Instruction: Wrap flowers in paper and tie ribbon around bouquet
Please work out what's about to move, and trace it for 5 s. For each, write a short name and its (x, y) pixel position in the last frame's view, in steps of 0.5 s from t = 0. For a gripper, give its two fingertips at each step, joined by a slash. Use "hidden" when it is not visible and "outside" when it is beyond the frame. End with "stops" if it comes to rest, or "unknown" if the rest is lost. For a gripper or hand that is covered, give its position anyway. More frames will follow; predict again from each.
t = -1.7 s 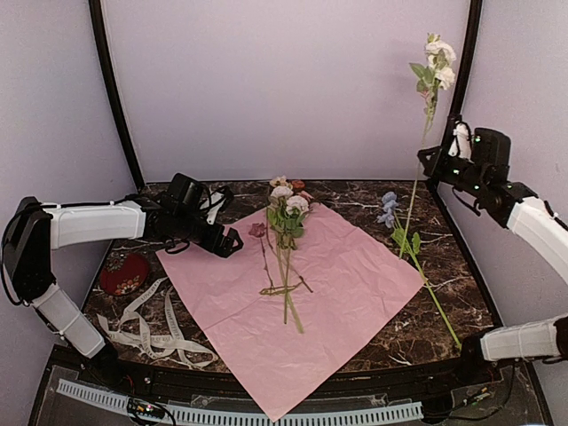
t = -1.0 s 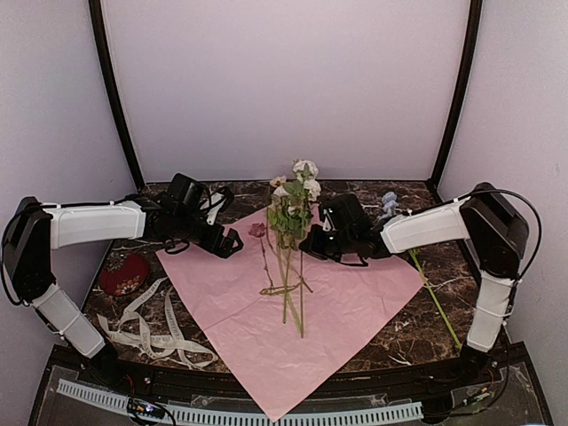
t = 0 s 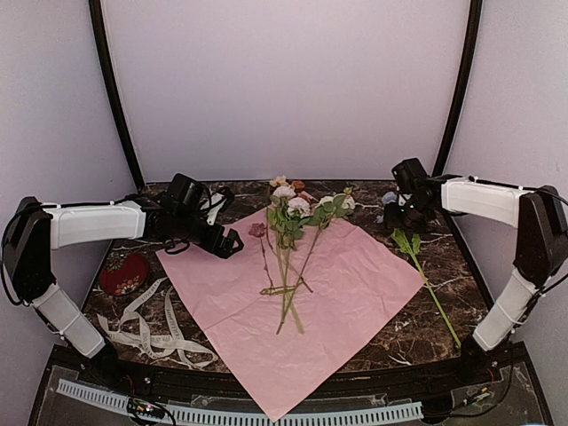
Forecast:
blue flower stem: (414, 258) (414, 258) (430, 256) (408, 174) (327, 168) (278, 184) (273, 210) (273, 234) (273, 242) (273, 248) (278, 246)
robot's left gripper: (217, 234)/(242, 247) (217, 234)/(242, 247) (217, 234)/(242, 247) (241, 227)/(258, 241) (290, 225)/(300, 239) (287, 231)/(287, 232) (275, 239)/(275, 238) (277, 252)/(278, 252) (270, 257)/(278, 256) (255, 245)/(275, 243) (226, 271)/(247, 274)
robot's right gripper: (383, 226)/(406, 228) (414, 264)/(426, 265) (426, 258)/(427, 258) (415, 168)/(415, 168) (291, 206)/(292, 206) (275, 203)/(282, 203) (321, 206)/(339, 209) (321, 230)/(339, 232) (319, 235)/(337, 237) (349, 258)/(369, 257) (374, 275)/(392, 274)

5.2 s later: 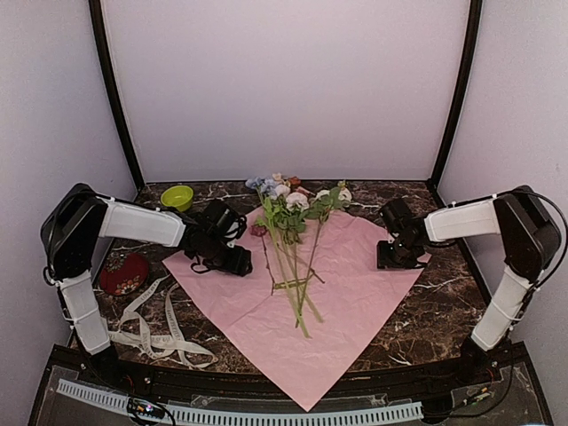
pink wrapping paper: (299, 289) (301, 285) (301, 285) (301, 284) (301, 283) (299, 272) (298, 264) stops
robot's left gripper: (229, 266)/(250, 270) (237, 253)/(255, 265) (275, 358)/(264, 387) (288, 357)/(279, 377) (287, 367)/(287, 367) (287, 324)/(287, 324) (284, 297)/(284, 297) (284, 296)/(284, 296) (263, 286)/(272, 307) (231, 301)/(244, 313) (220, 305)/(233, 314)
robot's right gripper: (379, 264)/(396, 264) (378, 254)/(395, 254) (324, 303)/(336, 298) (315, 319)/(326, 315) (316, 319)/(326, 315) (314, 303)/(325, 299) (322, 285)/(329, 278) (324, 313)/(329, 305) (322, 308)/(322, 308) (318, 292)/(318, 292) (320, 294)/(322, 292)

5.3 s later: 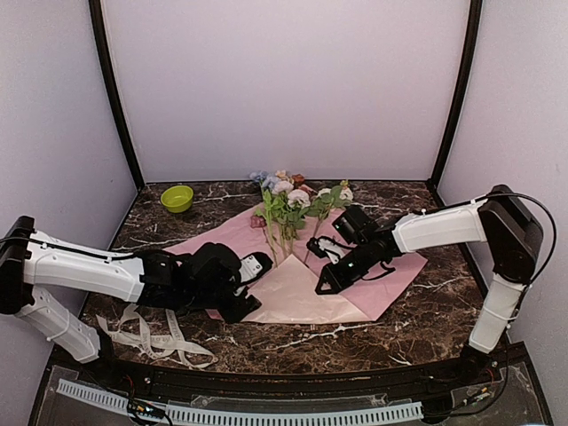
robot's left gripper: (247, 290)/(259, 304) (250, 307)/(260, 320) (248, 310)/(258, 323) (247, 311)/(257, 323) (243, 315)/(254, 327) (241, 314)/(252, 324) (216, 314)/(229, 319) (177, 293)/(196, 290) (194, 300)/(209, 294) (195, 296)/(201, 294) (197, 288)/(197, 288)
robot's right gripper: (317, 291)/(320, 290) (330, 279)/(339, 275) (313, 312)/(315, 311) (356, 321)/(358, 321) (320, 277)/(321, 277) (298, 323)/(298, 323) (321, 327)/(321, 327) (321, 327)/(321, 327) (311, 322)/(311, 322) (265, 308)/(265, 308) (266, 315)/(266, 314)

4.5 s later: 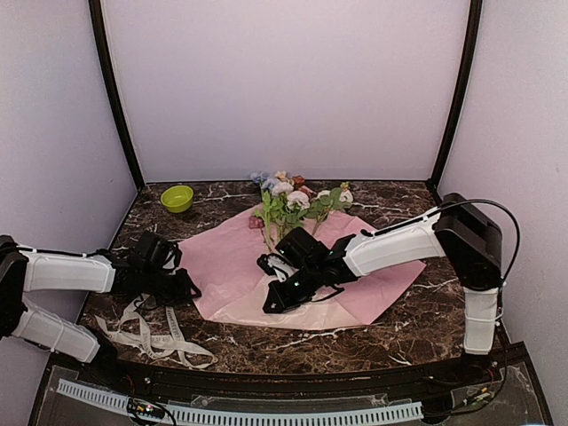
pink wrapping paper: (295, 267) (296, 267) (306, 265) (321, 265) (324, 265) (327, 265) stops
robot's left gripper: (195, 296)/(200, 294) (196, 287)/(196, 287) (218, 262)/(218, 262) (256, 249)/(256, 249) (279, 249)/(279, 249) (302, 264)/(302, 264) (303, 269)/(303, 269) (303, 270)/(303, 270) (300, 266)/(309, 272) (314, 289)/(317, 294) (307, 300)/(311, 306)
robot's right gripper: (265, 311)/(266, 311) (266, 315)/(266, 314) (267, 313)/(268, 313) (271, 305)/(273, 305) (292, 301)/(294, 302) (301, 283)/(303, 284) (319, 211)/(330, 219) (303, 232)/(312, 238) (305, 232)/(305, 232) (309, 227)/(309, 227) (309, 228)/(309, 228)

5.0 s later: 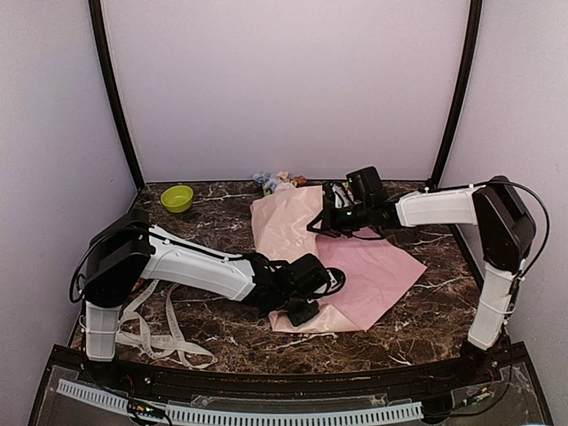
robot's left gripper: (306, 300)/(310, 305) (319, 288)/(323, 296) (326, 334)/(327, 337) (327, 325)/(327, 326) (322, 319)/(322, 320) (320, 317)/(320, 318) (323, 321)/(324, 322) (324, 321)/(324, 322) (323, 319)/(325, 324) (309, 277)/(314, 287) (282, 299)/(287, 306)
robot's right gripper: (309, 228)/(309, 228) (309, 230)/(310, 230) (310, 232)/(311, 232) (311, 233)/(311, 233) (311, 232)/(312, 232) (313, 234)/(313, 234) (314, 234)/(322, 237) (296, 265)/(303, 268) (304, 276)/(304, 276) (309, 288)/(310, 288) (312, 285)/(313, 285)

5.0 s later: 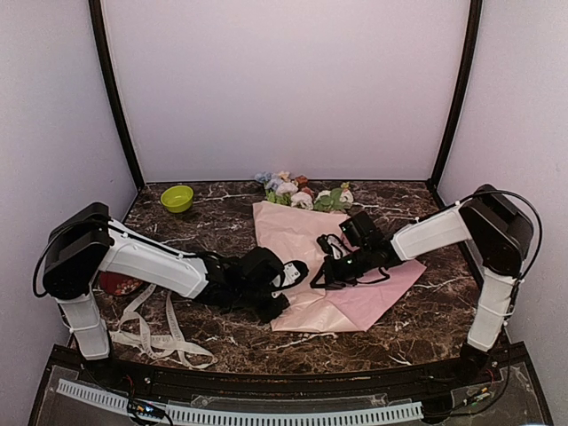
robot's left gripper: (282, 299)/(287, 306) (282, 300)/(288, 309) (283, 301)/(289, 309) (279, 312)/(285, 321) (262, 335)/(267, 345) (269, 316)/(272, 321) (277, 318)/(280, 323) (279, 319)/(281, 324) (294, 312)/(297, 318) stops
robot's right gripper: (312, 285)/(312, 285) (319, 272)/(326, 272) (301, 273)/(301, 273) (307, 301)/(307, 301) (305, 300)/(305, 300) (305, 300)/(306, 300) (311, 292)/(314, 292) (317, 315)/(319, 314) (341, 329)/(343, 329) (363, 313)/(374, 311) (371, 309)/(385, 324)

